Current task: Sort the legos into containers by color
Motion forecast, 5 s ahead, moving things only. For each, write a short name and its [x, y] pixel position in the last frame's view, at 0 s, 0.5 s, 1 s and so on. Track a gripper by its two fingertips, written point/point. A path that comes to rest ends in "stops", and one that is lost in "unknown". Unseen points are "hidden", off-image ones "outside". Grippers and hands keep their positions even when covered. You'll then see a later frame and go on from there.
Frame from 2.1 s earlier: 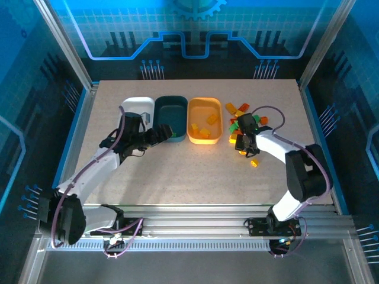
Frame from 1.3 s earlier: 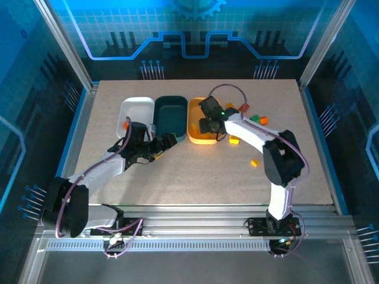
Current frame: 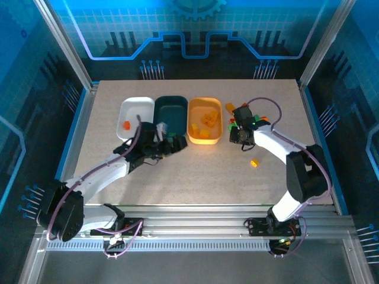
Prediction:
yellow lego brick: hidden hidden [264, 143] [265, 143] [266, 143] [219, 125] hidden [206, 127] stops
robot's left gripper: [172, 150]/[186, 143] [153, 150]/[165, 138] [181, 156]/[194, 150] [184, 158]/[198, 153] [184, 156]/[198, 151] [153, 150]/[164, 138] [151, 150]/[161, 138] [189, 161]/[202, 156] [194, 164]/[208, 161] [193, 163]/[207, 160] [168, 147]/[180, 139]
robot's right gripper: [234, 137]/[242, 139] [204, 122]/[216, 121] [256, 130]/[271, 135] [256, 142]/[269, 146] [262, 141]/[269, 143] [222, 122]/[229, 122] [203, 122]/[217, 120] [245, 152]/[263, 156] [248, 160]/[261, 166] [251, 161]/[258, 164] [233, 138]/[241, 139]

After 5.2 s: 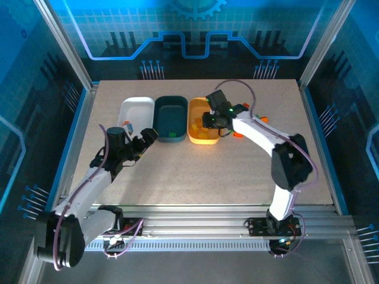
green lego brick: hidden hidden [238, 124] hidden hidden [170, 122] stops
robot's left gripper: [146, 147]/[157, 135] [145, 148]/[155, 135] [178, 154]/[190, 147] [177, 152]/[190, 145] [150, 142]/[160, 128] [139, 153]/[145, 136] [155, 153]/[162, 139] [187, 153]/[198, 143] [188, 152]/[199, 143] [188, 150]/[200, 141] [144, 141]/[154, 128]
robot's right gripper: [207, 122]/[214, 122] [204, 123]/[218, 121] [231, 121]/[245, 122] [236, 123]/[243, 123] [234, 115]/[241, 115] [170, 116]/[177, 115] [199, 119]/[212, 118] [254, 136]/[266, 139] [256, 131]/[269, 134] [260, 132]/[265, 134] [211, 113]/[216, 113]

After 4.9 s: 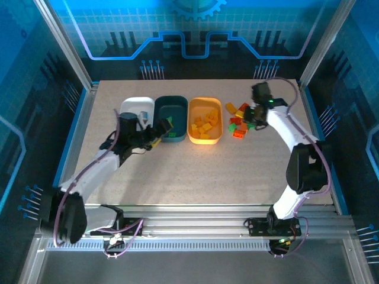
green lego brick: hidden [255, 119] hidden hidden hidden hidden hidden hidden [162, 128] [163, 128] hidden
robot's left gripper: [160, 138]/[171, 127] [136, 155]/[144, 139] [152, 154]/[162, 141] [187, 156]/[200, 149] [193, 156]/[207, 149] [194, 155]/[208, 149] [184, 146]/[198, 138] [135, 151]/[144, 136] [138, 153]/[147, 138] [177, 158]/[190, 150] [192, 158]/[206, 153]
robot's right gripper: [247, 120]/[252, 121] [163, 122]/[169, 121] [182, 117]/[194, 114] [246, 114]/[259, 118] [246, 119]/[257, 125] [251, 122]/[258, 126] [249, 117]/[255, 120] [171, 123]/[176, 122] [167, 123]/[178, 120] [243, 121]/[254, 123] [246, 126]/[257, 134]

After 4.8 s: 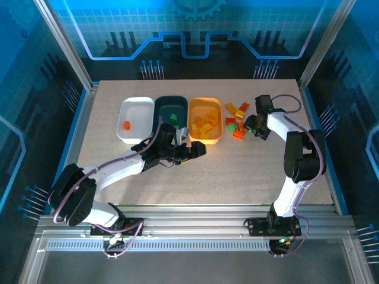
green lego brick: [252, 128] [250, 127] hidden hidden hidden hidden hidden hidden hidden [171, 133] [171, 133]
orange lego piece: [242, 127] [237, 120] [237, 120] [236, 120] [236, 120] [236, 120] [236, 120] hidden hidden hidden hidden
robot's left gripper: [192, 157]/[206, 152] [192, 157]/[206, 152] [192, 156]/[206, 152] [191, 155]/[205, 150] [145, 143]/[156, 131] [136, 157]/[142, 140] [149, 156]/[157, 141] [179, 155]/[192, 146] [178, 154]/[191, 146] [179, 151]/[192, 143] [178, 151]/[192, 143]
robot's right gripper: [248, 128]/[259, 134] [245, 121]/[254, 130] [248, 120]/[257, 127] [251, 124]/[255, 127] [231, 113]/[236, 115] [165, 121]/[171, 120] [190, 121]/[202, 120] [227, 126]/[239, 129] [228, 126]/[239, 128] [231, 119]/[242, 122] [230, 125]/[240, 128]

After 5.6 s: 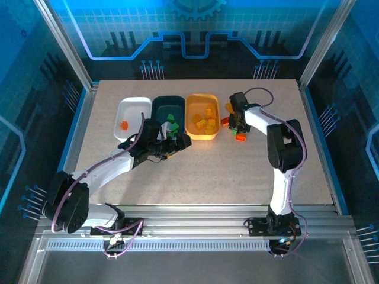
green lego brick: [235, 130] [205, 129] [176, 127] [169, 128] [168, 128] [167, 128] hidden hidden hidden [167, 128] [167, 128]
red-orange lego brick: [240, 137] hidden hidden hidden [240, 137] [240, 138] hidden hidden [137, 133] [126, 128] hidden
robot's left gripper: [177, 151]/[191, 143] [145, 145]/[156, 131] [139, 154]/[147, 138] [154, 156]/[165, 143] [176, 154]/[189, 145] [173, 153]/[187, 145] [131, 148]/[139, 132] [131, 159]/[136, 141] [130, 157]/[135, 140] [130, 156]/[135, 139] [157, 153]/[167, 140]
robot's right gripper: [234, 126]/[240, 128] [211, 115]/[217, 115] [167, 119]/[177, 118] [193, 123]/[205, 122] [230, 139]/[248, 140] [237, 137]/[245, 138] [187, 121]/[195, 120] [140, 131]/[148, 128] [135, 126]/[144, 121] [145, 130]/[156, 124] [226, 105]/[241, 106]

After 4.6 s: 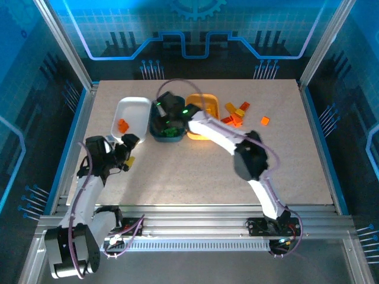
orange lego piece: [236, 120] [236, 121] [236, 122] [239, 125] hidden hidden hidden [134, 131] [129, 131] stops
robot's left gripper: [134, 157]/[139, 140] [162, 149]/[173, 137] [163, 146]/[175, 135] [162, 146]/[174, 135] [132, 147]/[137, 130] [130, 157]/[134, 139] [125, 161]/[128, 143] [127, 161]/[129, 142] [152, 153]/[162, 139] [175, 149]/[189, 140] [175, 147]/[189, 138]
robot's right gripper: [157, 124]/[169, 118] [227, 112]/[242, 112] [232, 117]/[242, 118] [237, 125]/[242, 126] [203, 114]/[208, 114] [149, 122]/[153, 121] [137, 122]/[142, 121] [136, 132]/[146, 126] [209, 98]/[225, 98] [257, 117]/[272, 122] [265, 121]/[271, 124]

